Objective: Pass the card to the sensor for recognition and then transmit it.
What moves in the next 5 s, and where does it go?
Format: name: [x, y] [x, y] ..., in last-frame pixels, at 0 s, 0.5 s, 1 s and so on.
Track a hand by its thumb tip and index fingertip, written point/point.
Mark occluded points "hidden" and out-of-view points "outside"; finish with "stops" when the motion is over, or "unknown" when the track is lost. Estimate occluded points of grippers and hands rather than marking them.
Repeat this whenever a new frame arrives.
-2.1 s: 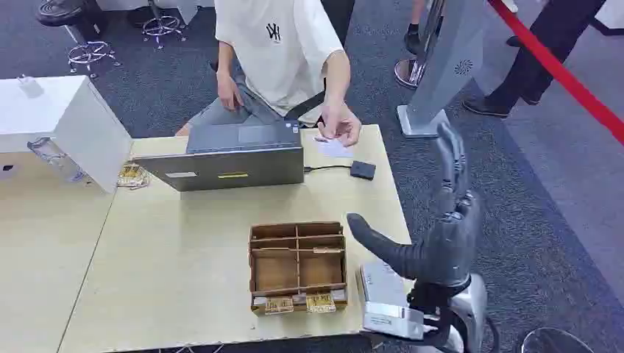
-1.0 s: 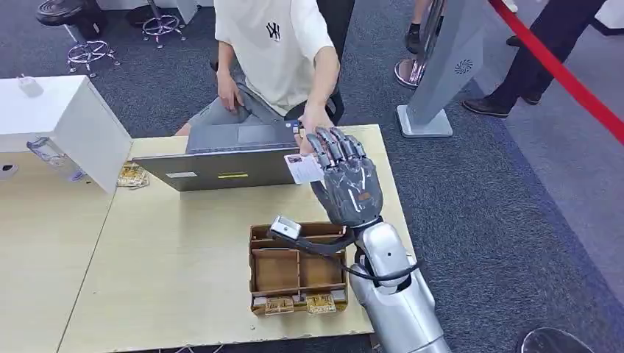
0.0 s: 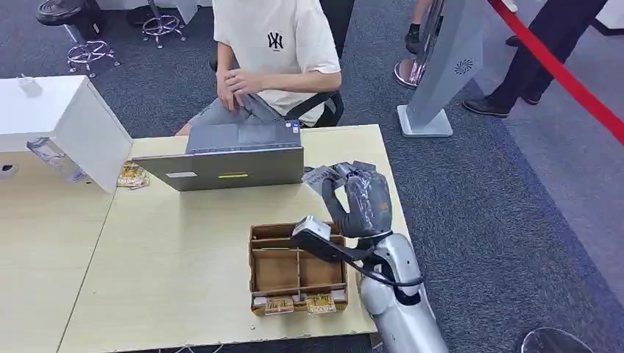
white ID card: [323, 176] [336, 196] [351, 227] [360, 244] [368, 260] [375, 269] [381, 265] [387, 264] [391, 266] [390, 270] [391, 274]
robot hand: [327, 181]/[328, 174] [345, 194]/[355, 185] [360, 223]/[371, 215] [367, 240]/[376, 230] [375, 256]/[381, 246] [381, 264]/[386, 254] [386, 259]/[392, 249] [393, 258]/[398, 247] [398, 261]/[402, 251] [397, 264]/[399, 254] [397, 268]/[400, 256]
human hand on the left: [239, 101]/[233, 110] [228, 100]/[221, 109] [230, 102]/[223, 110] [230, 103]/[224, 111] [231, 103]/[224, 111] [231, 104]/[224, 112] [232, 105]/[224, 112] [232, 105]/[225, 112] [231, 105]/[224, 112] [229, 103]/[222, 110] [225, 102]/[219, 109]
human hand on the right: [229, 75]/[226, 86] [224, 109]/[220, 118] [227, 109]/[223, 118] [228, 110]/[224, 119] [229, 111]/[226, 120] [231, 112]/[227, 121] [232, 112]/[228, 121] [233, 112]/[229, 121] [232, 112]/[228, 121] [229, 111]/[225, 121] [224, 108]/[221, 117]

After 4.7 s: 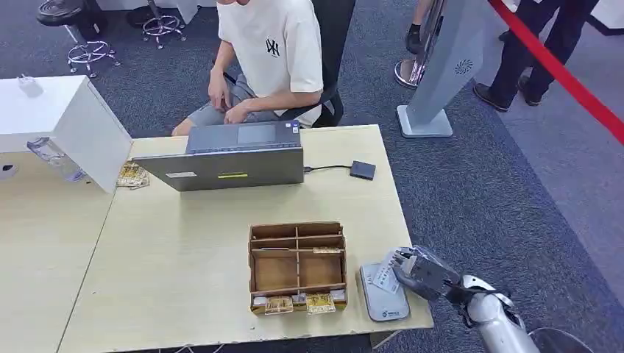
white ID card: [388, 272] [393, 276] [390, 250] [388, 223] [416, 185] [408, 174] [331, 131] [289, 118] [248, 106] [223, 97] [222, 95]
robot hand: [396, 265]/[398, 255] [398, 270]/[401, 257] [396, 246]/[401, 234] [395, 222]/[402, 211] [424, 188]/[435, 179] [416, 177]/[429, 171] [336, 137]/[344, 124] [322, 150]/[327, 115] [307, 163]/[310, 106] [300, 181]/[302, 118] [305, 207]/[306, 160]
human hand on the left: [229, 103]/[222, 110] [222, 100]/[217, 108] [216, 98]/[213, 105] [210, 95]/[209, 101] [209, 95]/[210, 101] [213, 97]/[212, 104] [219, 101]/[214, 106] [218, 99]/[214, 104] [216, 96]/[214, 102] [214, 94]/[214, 100] [211, 92]/[212, 98]
human hand on the right: [228, 111]/[224, 121] [221, 105]/[218, 114] [216, 102]/[216, 110] [212, 98]/[214, 106] [210, 102]/[208, 108] [225, 84]/[228, 94] [306, 113]/[321, 121] [275, 107]/[284, 114] [244, 100]/[248, 107] [225, 96]/[225, 102] [223, 95]/[222, 101]

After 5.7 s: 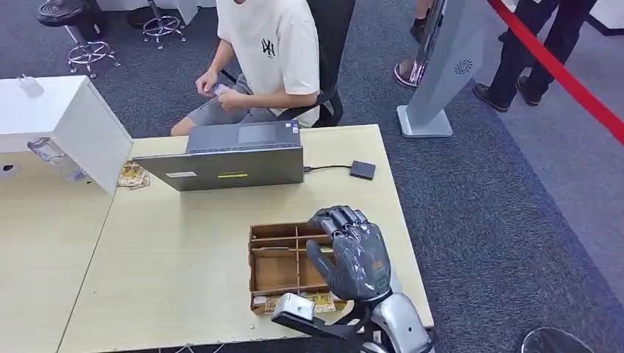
white ID card: [221, 91] [221, 91] [223, 95] [226, 96] [226, 95] [224, 98] [227, 96] [228, 93] [224, 98] [227, 101] [228, 102]
gold card: [328, 251] [328, 251] [328, 251] [328, 251] [328, 251] [331, 253] [336, 249] [358, 217] [367, 203] [333, 178] [282, 137]
robot hand: [311, 244]/[312, 220] [315, 260]/[313, 230] [320, 262]/[319, 239] [323, 263]/[323, 237] [323, 265]/[323, 239] [328, 257]/[327, 246] [333, 252]/[332, 243] [361, 223]/[365, 211] [372, 210]/[379, 198] [335, 183]/[339, 169] [282, 142]/[281, 125]
human hand on the left: [208, 89]/[210, 96] [211, 92]/[210, 97] [215, 95]/[213, 101] [221, 97]/[217, 103] [220, 95]/[216, 101] [218, 95]/[215, 101] [221, 97]/[218, 104] [222, 96]/[218, 102] [222, 96]/[217, 102] [226, 97]/[221, 103] [227, 96]/[221, 101]
human hand on the right: [220, 94]/[218, 100] [219, 95]/[216, 101] [221, 99]/[218, 106] [223, 100]/[220, 107] [221, 98]/[218, 105] [222, 97]/[220, 104] [225, 99]/[222, 106] [225, 99]/[222, 105] [225, 99]/[223, 106] [239, 91]/[242, 100] [256, 92]/[263, 102]

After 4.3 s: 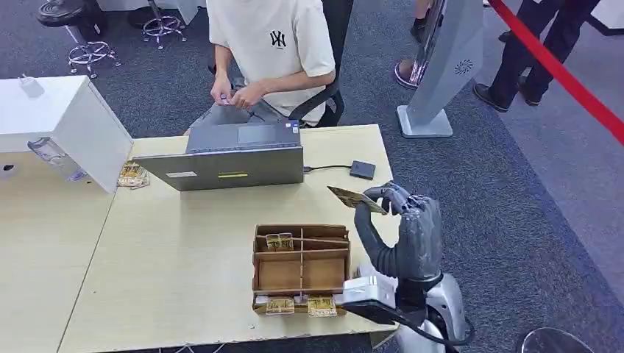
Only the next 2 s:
white ID card: [227, 100] [227, 102] [229, 100] [224, 101] [206, 95]
gold card: [357, 200] [296, 145] [261, 124] [257, 117] [210, 96]
robot hand: [362, 206]/[368, 194] [295, 149]/[296, 132] [262, 132]/[258, 116] [259, 127]/[253, 113] [246, 168]/[249, 93]
human hand on the left: [226, 97]/[221, 103] [226, 97]/[220, 101] [228, 95]/[222, 99] [224, 96]/[218, 101] [211, 91]/[204, 95]
human hand on the right: [233, 97]/[233, 104] [249, 81]/[256, 93] [267, 108]/[273, 116] [263, 105]/[268, 113] [212, 95]/[214, 100]

